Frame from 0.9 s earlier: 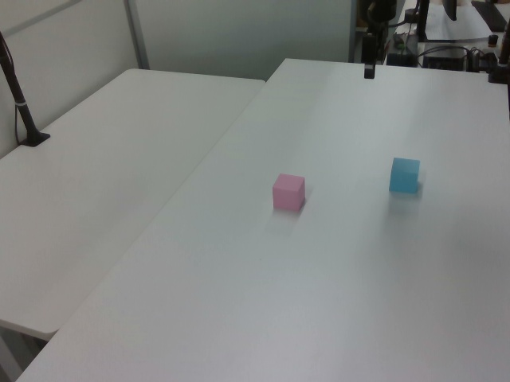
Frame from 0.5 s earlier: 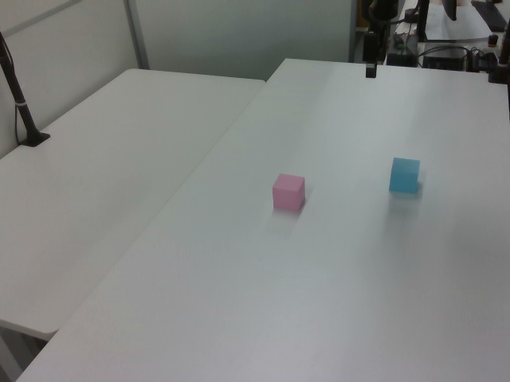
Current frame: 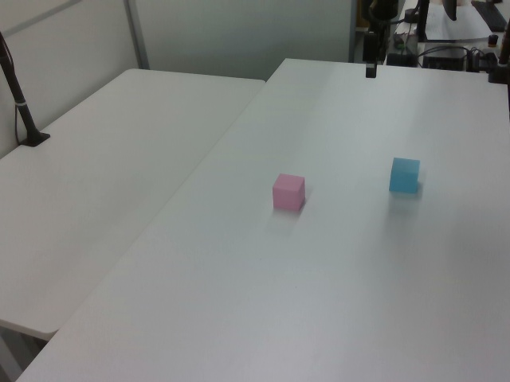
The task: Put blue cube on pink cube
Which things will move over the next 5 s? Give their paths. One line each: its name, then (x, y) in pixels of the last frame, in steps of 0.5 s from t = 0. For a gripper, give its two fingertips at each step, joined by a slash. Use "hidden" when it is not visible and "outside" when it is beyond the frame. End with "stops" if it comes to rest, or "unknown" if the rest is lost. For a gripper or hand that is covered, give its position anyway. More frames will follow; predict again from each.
blue cube: (405, 175) (405, 175) (405, 175) (405, 175) (405, 175) (405, 175) (405, 175) (404, 173) (397, 162) (392, 144) (385, 117)
gripper: (380, 62)/(371, 78) (386, 59)/(377, 75) (418, 63)/(412, 80) (427, 99)/(425, 118) (423, 135)/(421, 155) (413, 155)/(410, 175) (410, 158)/(406, 177) (406, 169)/(403, 185) (403, 166)/(401, 179) (393, 142)/(391, 154) (386, 112)/(383, 124)

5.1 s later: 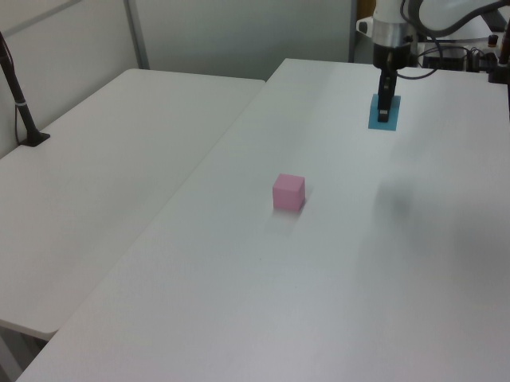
blue cube: (384, 112) (359, 108) (332, 128) (306, 144) (292, 164) (284, 170) (284, 171) (287, 172) stops
gripper: (384, 109)/(382, 121) (360, 105)/(357, 117) (335, 126)/(329, 138) (308, 140)/(301, 152) (295, 160)/(287, 172) (288, 166)/(279, 178) (289, 167)/(280, 179) (291, 169)/(282, 181) (294, 161)/(282, 180) (298, 162)/(286, 182) (305, 143)/(293, 163)

